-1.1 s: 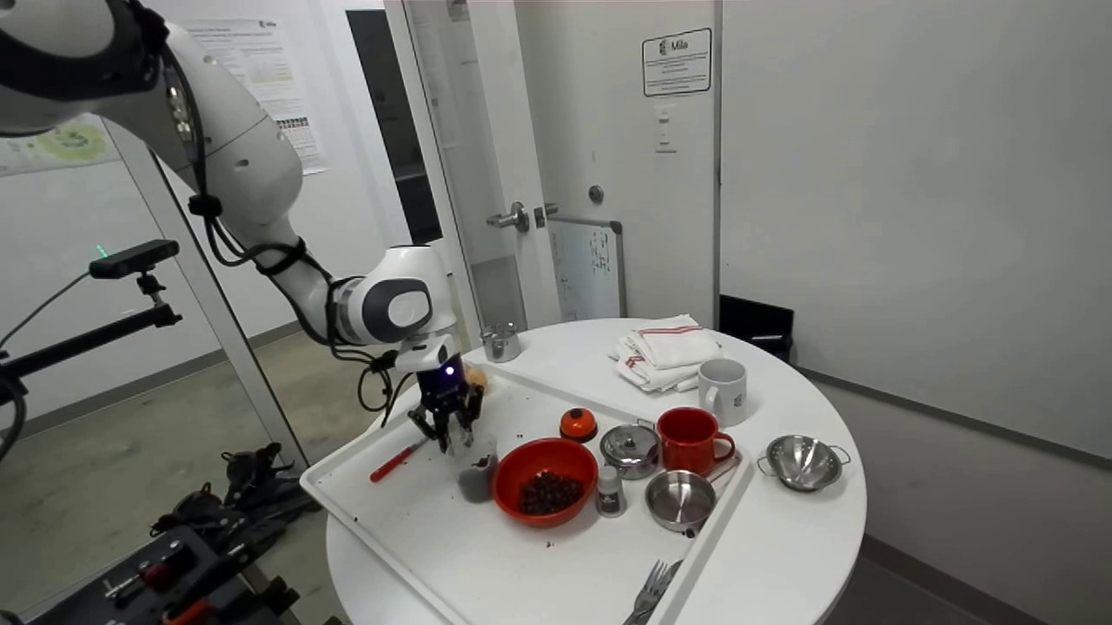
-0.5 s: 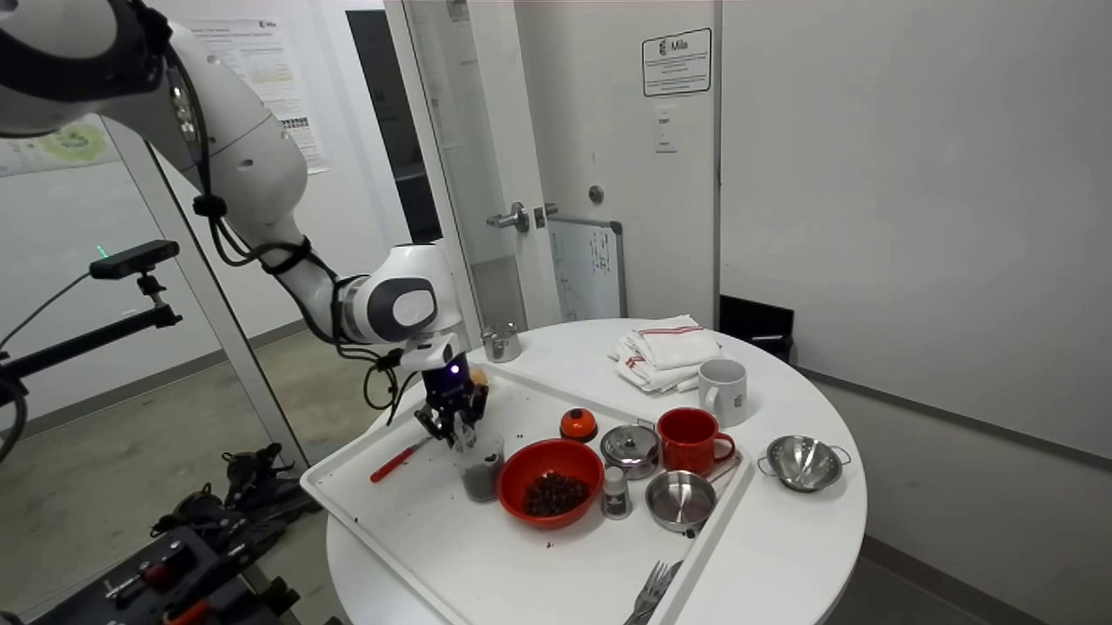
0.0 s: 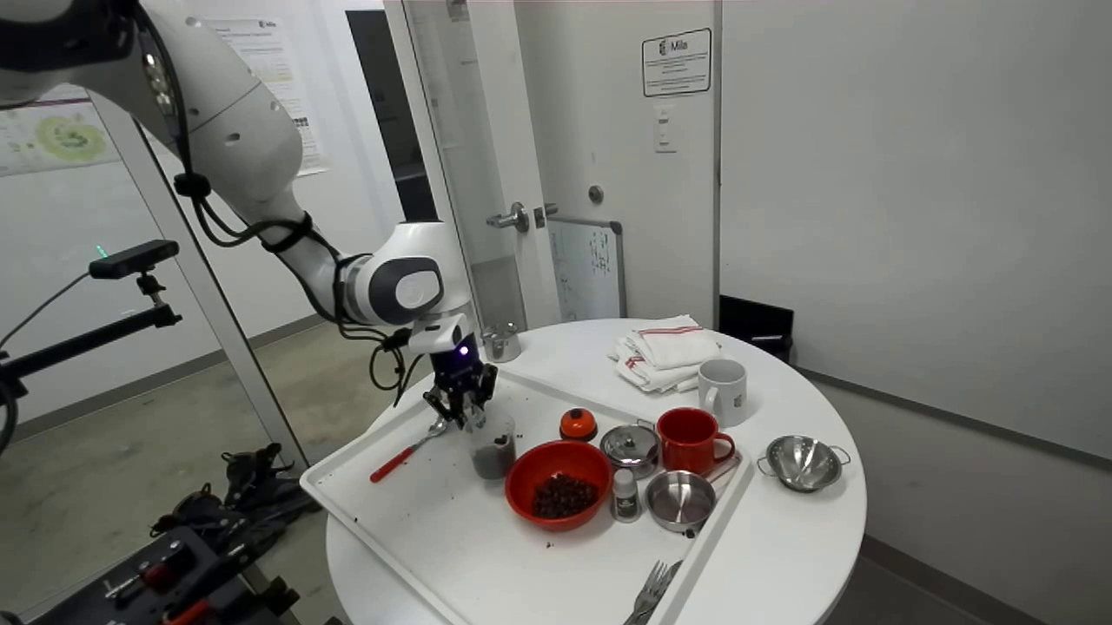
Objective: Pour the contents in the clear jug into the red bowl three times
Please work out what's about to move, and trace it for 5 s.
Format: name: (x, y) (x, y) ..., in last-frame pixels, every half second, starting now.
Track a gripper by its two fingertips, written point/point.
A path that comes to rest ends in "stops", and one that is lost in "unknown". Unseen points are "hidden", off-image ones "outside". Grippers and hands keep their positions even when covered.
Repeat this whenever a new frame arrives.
clear jug: (490, 446) (488, 427) (500, 418) (508, 411) (512, 410) (514, 410) hidden hidden hidden hidden (514, 410)
gripper: (469, 432)/(480, 426) (463, 411)/(472, 404) (478, 400)/(488, 393) (480, 387)/(491, 380) (483, 381)/(494, 374) (484, 382)/(495, 375) (479, 368)/(491, 361) (472, 360)/(485, 352) (467, 370)/(479, 362) (481, 388)/(492, 379) (483, 389)/(492, 380)

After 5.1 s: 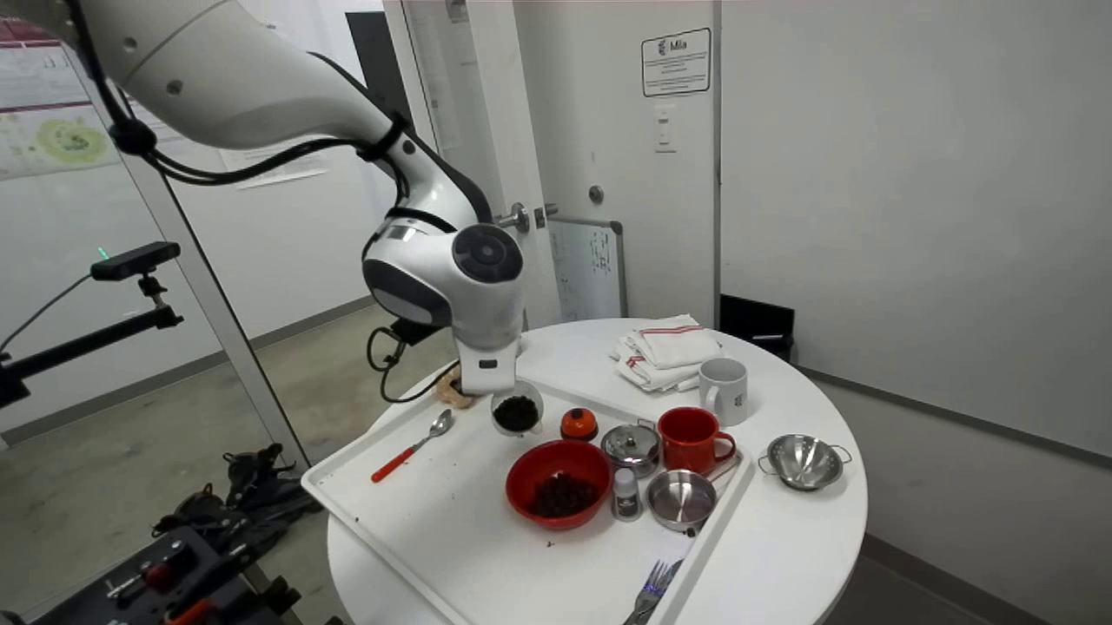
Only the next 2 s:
clear jug: (514, 410) (487, 423) (460, 436) (464, 445) (459, 451)
gripper: (480, 390)/(489, 380) (438, 400)/(445, 392) (432, 429)/(439, 421) (436, 440)/(444, 433) (430, 443)/(449, 426)

